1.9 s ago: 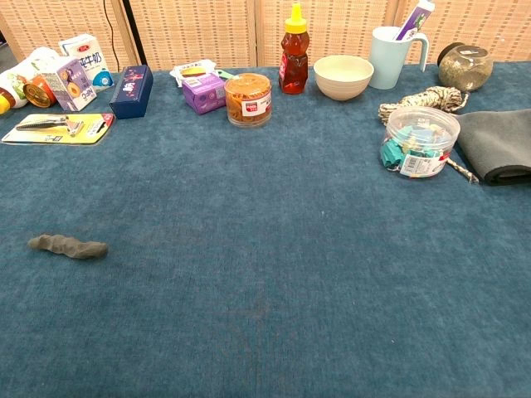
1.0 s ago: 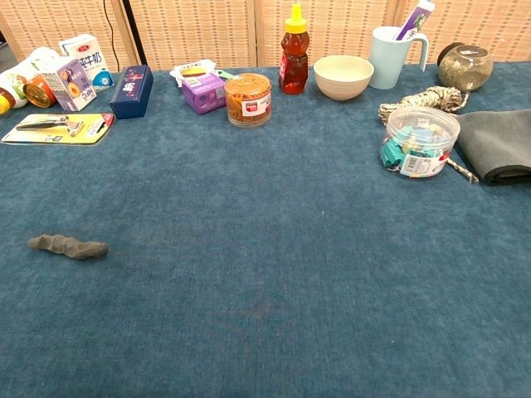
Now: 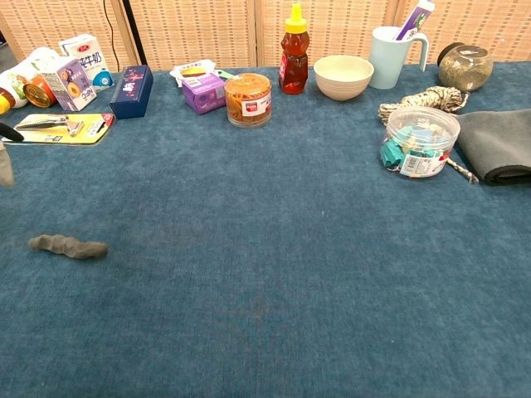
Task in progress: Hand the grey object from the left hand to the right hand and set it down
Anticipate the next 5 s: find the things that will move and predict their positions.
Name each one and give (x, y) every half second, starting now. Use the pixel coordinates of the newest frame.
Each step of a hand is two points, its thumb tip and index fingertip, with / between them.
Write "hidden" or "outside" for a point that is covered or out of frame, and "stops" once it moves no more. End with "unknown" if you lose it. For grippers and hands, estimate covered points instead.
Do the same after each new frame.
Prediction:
grey clay roll: (69, 246) (69, 246) (69, 246) (70, 247) (70, 246) (70, 245) (68, 251) (61, 224) (66, 161) (97, 111) (147, 72)
left hand: (0, 217)/(9, 185) (16, 240)/(32, 214) (33, 240)/(47, 226) (38, 246)/(51, 232) (43, 248)/(53, 237) (48, 249)/(60, 237) (47, 252)/(53, 241) (41, 226)/(46, 215) (46, 162)/(53, 149) (74, 113)/(83, 99) (124, 76)/(133, 62)

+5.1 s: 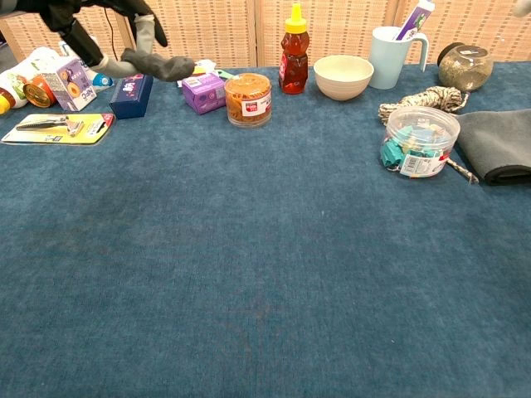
grey clay roll: (158, 65) (207, 49) (250, 41) (288, 46) (314, 49) (330, 49) (339, 53) (342, 53) (342, 52) (341, 55) (340, 60)
left hand: (135, 69)/(144, 55) (182, 54)/(189, 38) (222, 44)/(229, 29) (257, 47)/(263, 33) (281, 51)/(285, 36) (297, 51)/(300, 36) (305, 55)/(308, 39) (307, 54)/(310, 38) (307, 56)/(311, 40) (307, 61)/(311, 45) (306, 67)/(311, 50)
right hand: (529, 46)/(516, 14) (459, 51)/(443, 20) (417, 77)/(405, 46) (397, 70)/(386, 41) (386, 66)/(375, 36) (376, 68)/(367, 36) (370, 68)/(362, 37) (369, 71)/(362, 43) (367, 67)/(366, 45) (365, 67)/(372, 47) (363, 70)/(371, 52)

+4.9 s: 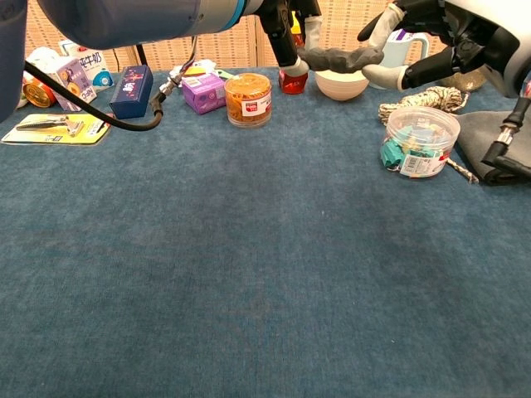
grey clay roll: (340, 60) (340, 61) (337, 61) (309, 62) (267, 61) (231, 64) (247, 63) (295, 61) (329, 55) (339, 61) (334, 63)
left hand: (306, 66)/(311, 50) (307, 68)/(311, 51) (300, 70)/(303, 54) (275, 67)/(278, 52) (239, 62)/(243, 48) (207, 63)/(212, 49) (221, 62)/(226, 48) (266, 60)/(271, 45) (295, 52)/(299, 37) (305, 56)/(309, 41) (302, 56)/(306, 41)
right hand: (363, 70)/(371, 51) (363, 70)/(372, 52) (369, 66)/(376, 50) (386, 56)/(389, 47) (409, 58)/(411, 52) (428, 74)/(424, 67) (413, 84)/(402, 57) (382, 75)/(373, 46) (366, 73)/(358, 50) (362, 75)/(359, 57) (358, 80)/(352, 59)

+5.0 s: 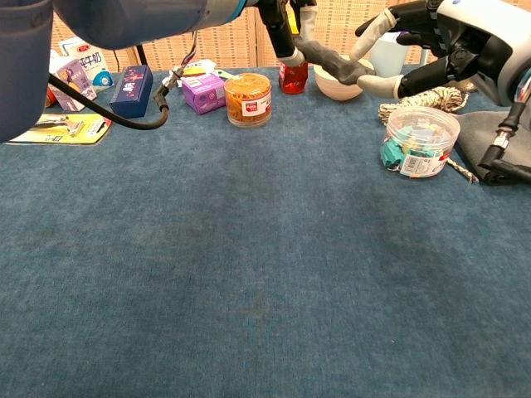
grey clay roll: (334, 63) (334, 65) (334, 63) (332, 62) (331, 62) (332, 64) (334, 61) (334, 61) (332, 59) (339, 58) (357, 58)
left hand: (302, 56)/(306, 41) (300, 60)/(304, 45) (302, 57)/(306, 42) (299, 56)/(304, 41) (298, 57)/(302, 41) (298, 64)/(301, 47) (298, 65)/(301, 48) (296, 65)/(299, 49) (286, 66)/(289, 51) (263, 65)/(265, 55) (233, 63)/(234, 56)
right hand: (358, 80)/(352, 59) (357, 81)/(348, 53) (354, 84)/(345, 48) (351, 86)/(343, 46) (350, 86)/(343, 51) (353, 84)/(350, 60) (358, 75)/(360, 56) (362, 72)/(364, 55) (374, 67)/(373, 53) (391, 62)/(390, 49) (406, 59)/(406, 47)

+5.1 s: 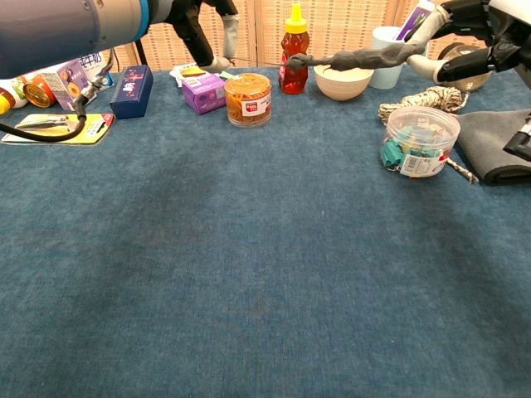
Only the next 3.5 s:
grey clay roll: (361, 58) (380, 76) (419, 182) (414, 196) stops
left hand: (227, 62)/(228, 56) (178, 58)/(177, 52) (144, 67)/(174, 17) (131, 91)/(161, 18) (124, 99)/(145, 32) (87, 105)/(105, 19) (29, 105)/(37, 7) outside
right hand: (409, 59)/(409, 47) (430, 73)/(430, 59) (451, 87)/(433, 52) (475, 90)/(470, 16) (505, 88)/(503, 9) (525, 90)/(519, 8) outside outside

